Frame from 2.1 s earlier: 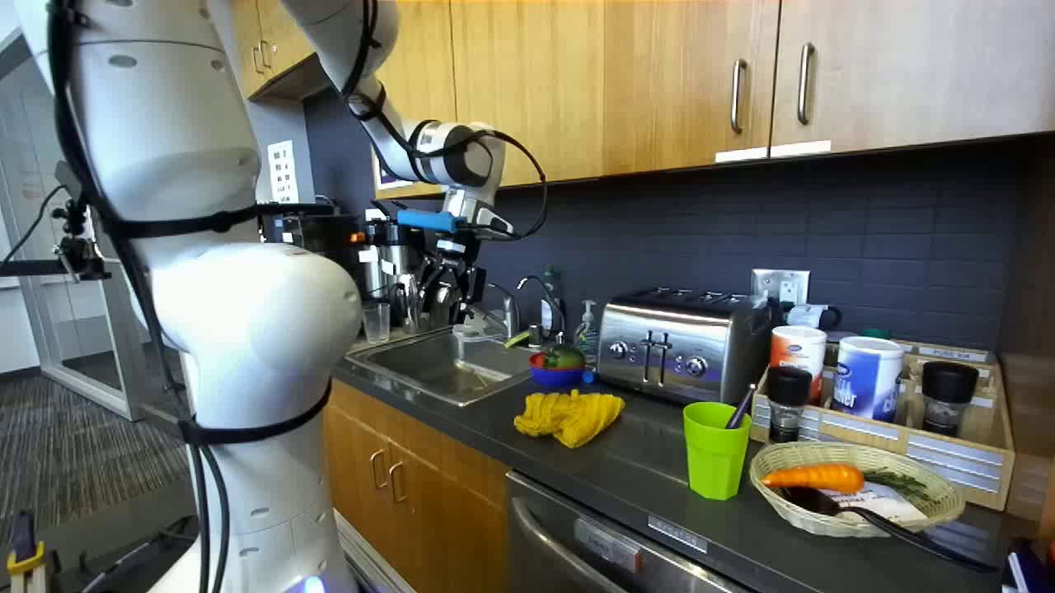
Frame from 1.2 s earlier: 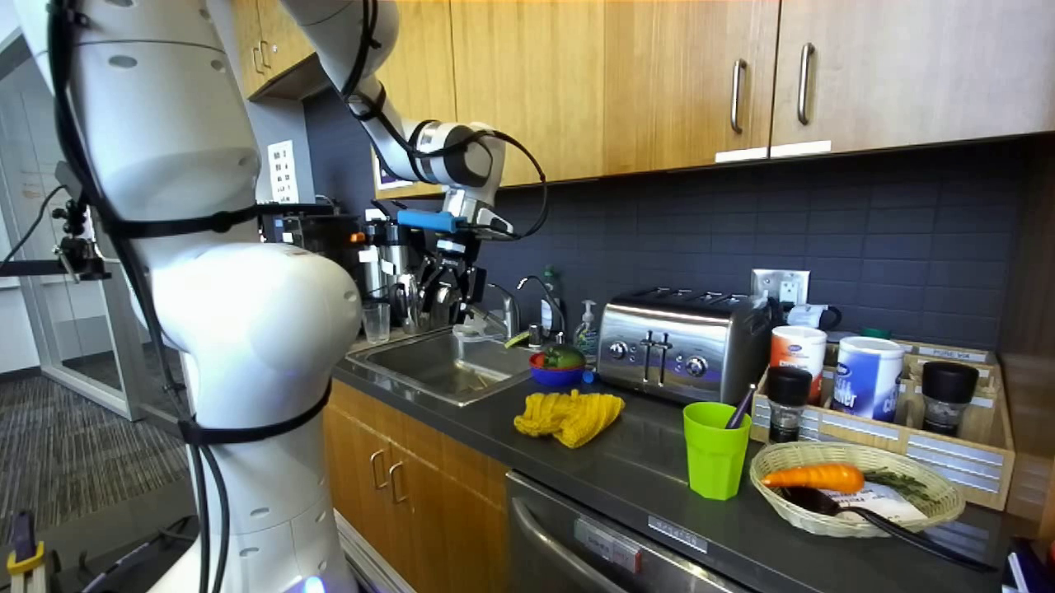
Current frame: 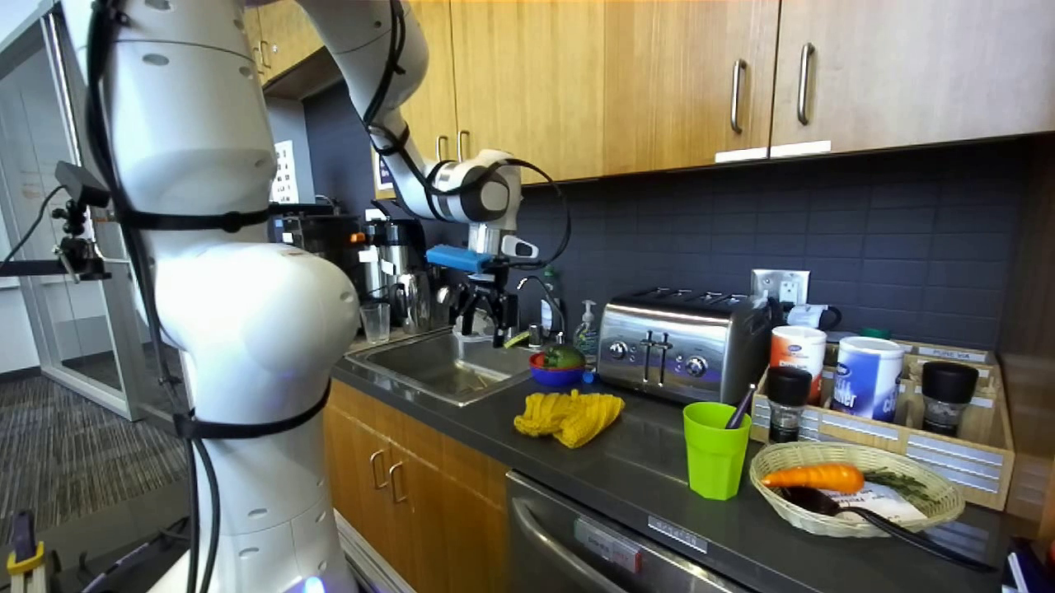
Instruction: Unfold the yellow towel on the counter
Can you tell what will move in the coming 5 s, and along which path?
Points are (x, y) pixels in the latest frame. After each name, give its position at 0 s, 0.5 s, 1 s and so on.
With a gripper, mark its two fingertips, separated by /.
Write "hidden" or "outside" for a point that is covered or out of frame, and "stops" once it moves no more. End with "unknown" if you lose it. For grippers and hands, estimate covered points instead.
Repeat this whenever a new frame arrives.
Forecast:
gripper: (500, 346)/(470, 335) (523, 359)/(495, 347) (522, 364)/(495, 352) (532, 366)/(503, 355) (551, 379)/(521, 370) (551, 384)/(521, 375) (547, 394)/(515, 385) (548, 399)/(513, 390) (551, 401)/(511, 397) (548, 406)/(506, 403) (543, 412)/(502, 407)

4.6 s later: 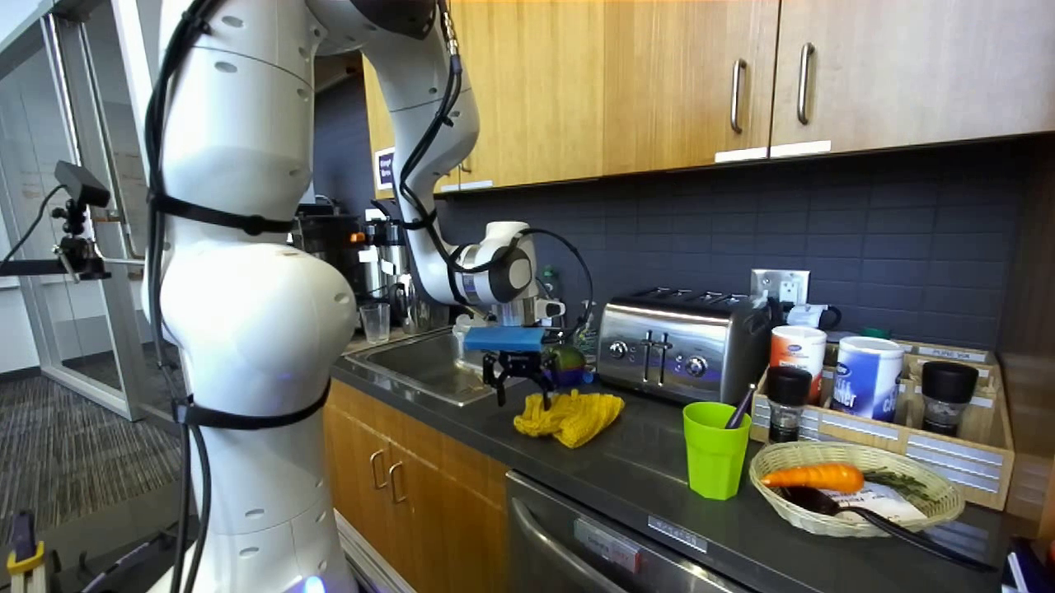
yellow towel: (569, 417) (570, 418) (570, 418) (572, 418) (578, 414) (584, 403) (590, 392) (595, 389) (601, 392) (606, 395) (608, 405)
gripper: (546, 407)/(505, 404) (545, 414)/(503, 408) (552, 422)/(510, 415) (547, 422)/(529, 419) (547, 411)/(544, 410) (557, 387)/(554, 386) (572, 360)/(569, 360) (590, 358)/(587, 357) (606, 363)/(604, 362) (617, 375)/(614, 374) (624, 399)/(621, 397)

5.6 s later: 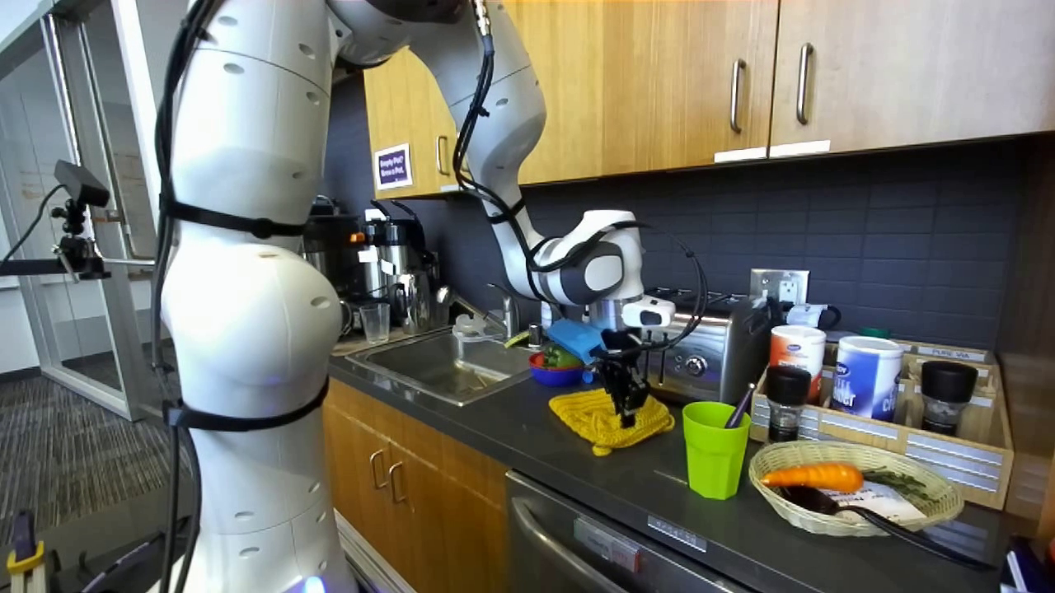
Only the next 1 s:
gripper: (628, 425)/(623, 421) (643, 425)/(624, 410) (655, 402)/(629, 383)

